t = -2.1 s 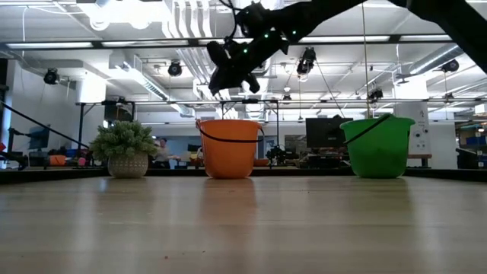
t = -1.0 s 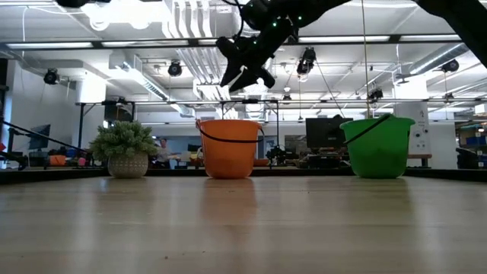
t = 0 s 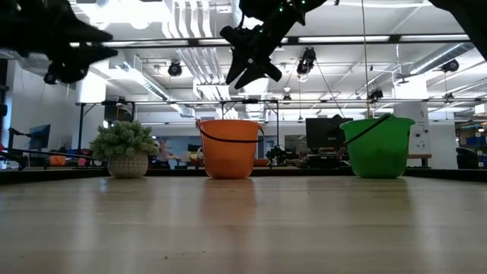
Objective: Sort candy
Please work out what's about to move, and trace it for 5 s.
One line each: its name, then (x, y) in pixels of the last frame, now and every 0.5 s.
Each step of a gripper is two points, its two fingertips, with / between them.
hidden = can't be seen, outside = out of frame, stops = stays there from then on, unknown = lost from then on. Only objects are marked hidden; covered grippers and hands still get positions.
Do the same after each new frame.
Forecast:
robot's left gripper: (118, 51)/(114, 38) (129, 80)/(125, 69) (130, 85)/(126, 74) (130, 87)/(125, 76) (128, 90)/(122, 78) (128, 84)/(122, 72) (127, 86)/(122, 73) (126, 92)/(120, 80) (122, 106)/(118, 95) stops
robot's right gripper: (229, 81)/(236, 86) (246, 52)/(252, 58) (291, 14)/(297, 22) outside outside outside/(390, 2) (378, 41)/(375, 51) (374, 75)/(371, 83) (373, 84)/(371, 92) stops

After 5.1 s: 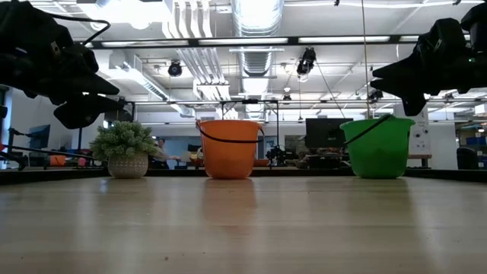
robot's left gripper: (122, 108)/(118, 96) (122, 108)/(118, 96) (37, 38)/(7, 12) outside outside outside outside outside outside (125, 37)/(116, 28) (133, 65)/(129, 57)

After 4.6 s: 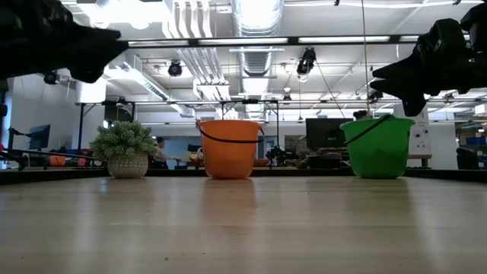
robot's left gripper: (128, 43)/(121, 35) (134, 70)/(129, 62) (134, 91)/(131, 85) (135, 95)/(132, 89) (135, 90)/(132, 84) stops

